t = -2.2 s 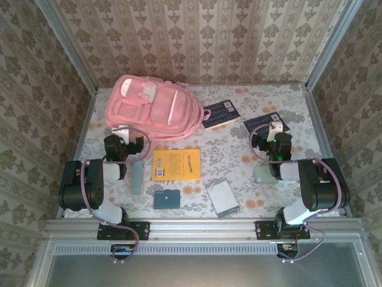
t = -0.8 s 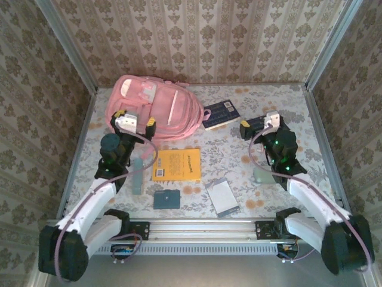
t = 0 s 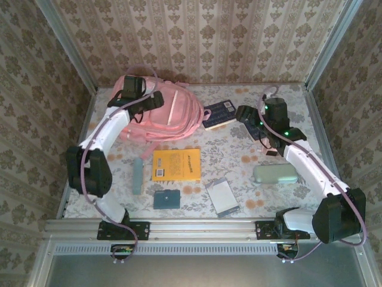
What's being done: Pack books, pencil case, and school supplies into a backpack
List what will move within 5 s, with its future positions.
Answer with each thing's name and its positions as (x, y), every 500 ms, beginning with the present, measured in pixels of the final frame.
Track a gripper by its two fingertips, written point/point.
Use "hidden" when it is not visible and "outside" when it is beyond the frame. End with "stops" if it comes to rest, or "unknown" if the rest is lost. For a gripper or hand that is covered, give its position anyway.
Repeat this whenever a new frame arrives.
pink backpack: (155, 109) (156, 109) (157, 109) (159, 110) (168, 114) (177, 118) (176, 123) (171, 128) (170, 132) (170, 134) (170, 136)
robot's left gripper: (134, 101)/(154, 94) (158, 98)/(175, 93) (173, 97)/(184, 95) (177, 98)/(177, 97) (168, 85)/(168, 85) (191, 95)/(191, 95) (198, 108)/(198, 108) (175, 120)/(175, 120) (177, 128)/(178, 128) (175, 133)/(175, 133) (174, 136)/(174, 136)
robot's right gripper: (241, 110)/(260, 116) (230, 125)/(245, 131) (226, 124)/(242, 129) (226, 124)/(236, 127) (209, 130)/(221, 133) (208, 134)/(219, 136) (182, 166)/(196, 163) (199, 149)/(211, 144) (222, 127)/(232, 132) (217, 122)/(222, 131) (214, 119)/(222, 121)

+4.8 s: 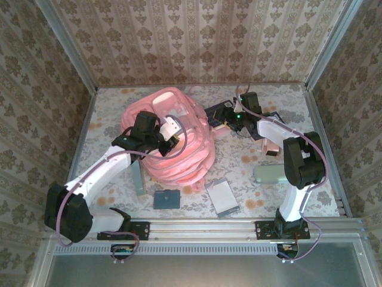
robot's left gripper: (175, 134)/(175, 134) (172, 137)/(172, 137) (171, 137)/(171, 137) (171, 136)/(171, 136) (171, 136)/(171, 136) (170, 136)/(171, 136) (171, 136)/(171, 136) (171, 136)/(171, 136) (170, 134)/(170, 134) (167, 131)/(167, 131) (166, 132)/(166, 132)
robot's right gripper: (215, 117)/(223, 122) (214, 119)/(220, 123) (212, 126)/(216, 131) (211, 128)/(214, 134) (211, 128)/(213, 133) (211, 132)/(212, 136) (207, 138)/(210, 140) (208, 140)/(209, 140) (209, 146)/(212, 146) (211, 144)/(217, 145) (218, 140)/(224, 134)

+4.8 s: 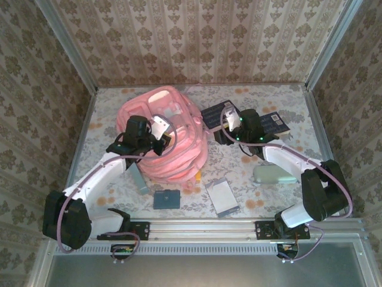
robot's left gripper: (167, 132)/(167, 132) (166, 133)/(166, 133) (168, 134)/(168, 134) (169, 135)/(169, 135) (169, 135)/(169, 135) (168, 135)/(168, 135) (167, 133)/(167, 133) (165, 130)/(165, 130) (163, 126)/(163, 126) (162, 123)/(163, 123) (163, 123)/(163, 123)
robot's right gripper: (215, 133)/(223, 128) (215, 147)/(220, 137) (209, 144)/(212, 133) (210, 141)/(213, 131) (206, 137)/(209, 128) (206, 132)/(207, 131) (207, 134)/(207, 133) (207, 140)/(207, 139) (206, 145)/(206, 145) (202, 151)/(202, 151) (196, 155)/(196, 154)

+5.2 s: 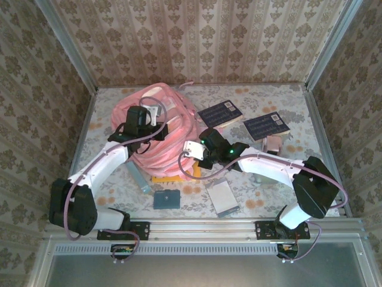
pink backpack: (159, 129) (161, 127) (164, 126) (168, 123) (170, 120) (161, 122) (156, 128) (156, 130) (156, 130) (156, 129) (156, 125)
robot's left gripper: (163, 123)/(163, 123) (168, 121)/(168, 121) (175, 121)/(175, 121) (181, 117)/(181, 117) (184, 111)/(184, 111) (171, 106)/(171, 106) (175, 112)/(177, 110) (178, 118)/(183, 115) (179, 131)/(184, 129) (181, 130)/(181, 130) (173, 115)/(173, 115)
robot's right gripper: (195, 156)/(195, 155) (195, 154)/(195, 154) (199, 160)/(199, 159) (196, 158)/(196, 158) (195, 157)/(195, 157) (202, 146)/(203, 146) (202, 145)/(202, 144) (202, 146)/(202, 146) (201, 146)/(202, 146) (203, 146)/(203, 146) (206, 143)/(206, 142)

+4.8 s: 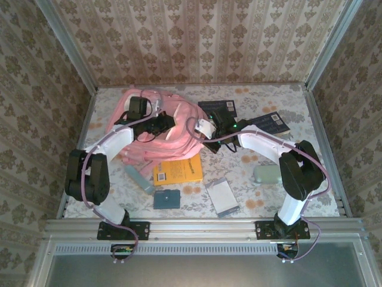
pink backpack: (156, 125) (156, 124) (157, 123) (157, 122) (156, 121) (155, 119) (154, 117) (154, 116) (161, 117) stops
robot's left gripper: (174, 119)/(175, 119) (172, 113)/(173, 113) (171, 110)/(171, 110) (171, 106)/(171, 106) (171, 105)/(171, 105) (172, 104)/(172, 104) (172, 102)/(173, 102) (175, 100)/(175, 100) (178, 98)/(178, 98) (172, 94)/(172, 94) (164, 101)/(170, 98)
robot's right gripper: (205, 143)/(205, 143) (202, 146)/(202, 146) (197, 149)/(198, 148) (191, 153)/(191, 153) (182, 155)/(182, 155) (172, 153)/(172, 153) (166, 150)/(166, 150) (158, 149)/(159, 147) (147, 156)/(149, 147) (159, 156)/(165, 145) (179, 137)/(188, 130)

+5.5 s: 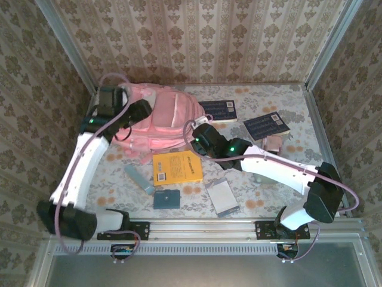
slim light blue pencil case: (140, 180) (140, 180) (140, 180) (139, 177) (138, 173) (141, 167) (165, 154) (170, 148) (175, 142) (177, 139) (177, 139)
robot's left gripper: (130, 111)/(142, 103) (117, 171)/(130, 154) (119, 180)/(131, 166) (124, 170)/(130, 162) (127, 170)/(130, 166) (122, 157)/(125, 152) (152, 143)/(154, 139) (163, 131)/(165, 128) (164, 129)/(166, 125) stops
robot's right gripper: (197, 141)/(207, 135) (210, 150)/(222, 146) (216, 152)/(228, 148) (215, 153)/(227, 149) (215, 153)/(227, 149) (198, 160)/(214, 154) (175, 161)/(186, 160) (176, 152)/(183, 159) (183, 141)/(183, 148) (184, 141)/(183, 146) (182, 144)/(182, 148)

